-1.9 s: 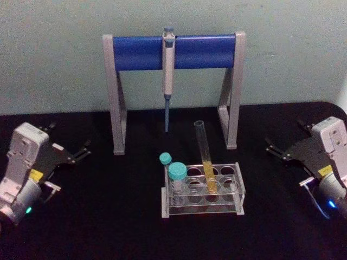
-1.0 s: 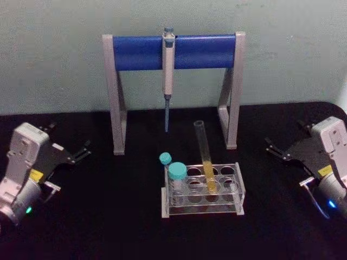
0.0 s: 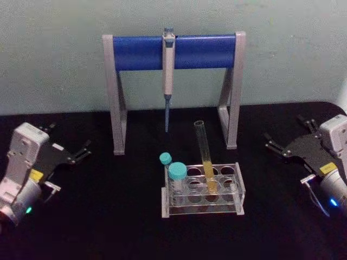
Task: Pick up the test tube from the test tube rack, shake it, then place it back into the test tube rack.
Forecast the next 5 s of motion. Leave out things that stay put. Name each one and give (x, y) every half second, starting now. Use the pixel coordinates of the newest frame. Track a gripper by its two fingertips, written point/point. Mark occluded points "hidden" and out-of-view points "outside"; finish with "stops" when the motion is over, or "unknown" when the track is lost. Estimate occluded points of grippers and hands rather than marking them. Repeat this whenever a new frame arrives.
glass test tube with yellow liquid: (205, 158) (205, 158) (205, 158) (205, 158) (205, 158) (205, 158) (205, 158) (205, 158) (205, 158) (206, 157) (209, 146)
robot's right gripper: (268, 134)/(299, 117) (247, 130)/(276, 110) (212, 135)/(237, 111) (194, 143)/(217, 118) (191, 146)/(214, 123) (191, 149)/(213, 127) (191, 150)/(213, 127) (191, 149)/(212, 128) (196, 143)/(207, 133) (200, 141)/(205, 136) (200, 140)/(205, 135)

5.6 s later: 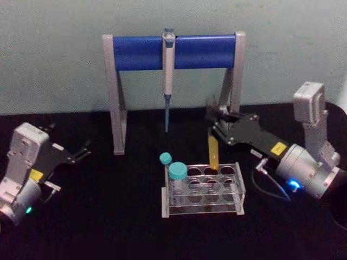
glass test tube with yellow liquid: (213, 133) (226, 108) (226, 109) (207, 124) (236, 131) (241, 114) (218, 111) (223, 132) (236, 124) (220, 113) (216, 127)
robot's right gripper: (209, 115)/(215, 110) (226, 94)/(233, 89) (225, 95)/(232, 90) (205, 109)/(211, 102) (232, 120)/(237, 114) (244, 98)/(250, 92) (217, 92)/(223, 86) (219, 118)/(224, 112) (236, 109)/(242, 103) (219, 93)/(226, 87) (213, 107)/(218, 101)

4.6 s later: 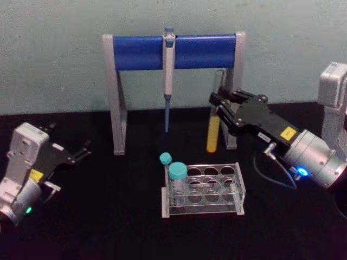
glass test tube with yellow liquid: (216, 110) (216, 131) (243, 133) (240, 112) (216, 113) (220, 122) (222, 130) (219, 134) (216, 139) (214, 141) (212, 145)
robot's right gripper: (216, 93)/(222, 88) (216, 112)/(220, 106) (240, 115)/(246, 109) (236, 96)/(243, 90) (216, 96)/(222, 90) (224, 111)/(229, 105) (223, 113)/(229, 107) (219, 118)/(224, 113) (215, 123)/(221, 117) (213, 125)/(218, 120) (211, 129)/(216, 124)

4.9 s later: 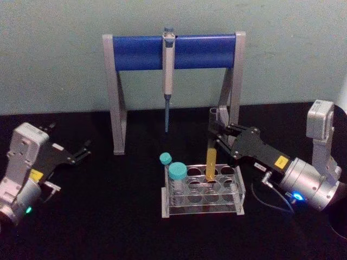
glass test tube with yellow liquid: (212, 144) (211, 150) (210, 154) (209, 157) (209, 158) (209, 158) stops
robot's right gripper: (211, 128)/(217, 123) (210, 133)/(215, 128) (208, 138)/(213, 133) (207, 141)/(212, 136) (207, 142)/(212, 137) (207, 142)/(212, 137) (205, 144)/(213, 136) (200, 149)/(217, 131) (200, 147)/(221, 126) (237, 114)/(268, 97) (262, 134)/(295, 126)

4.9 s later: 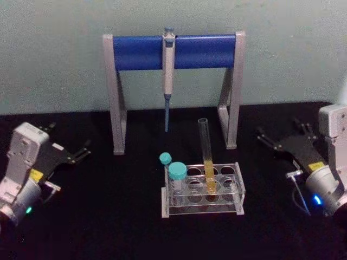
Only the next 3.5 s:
robot's right gripper: (262, 130)/(295, 120) (263, 139)/(296, 131) stops

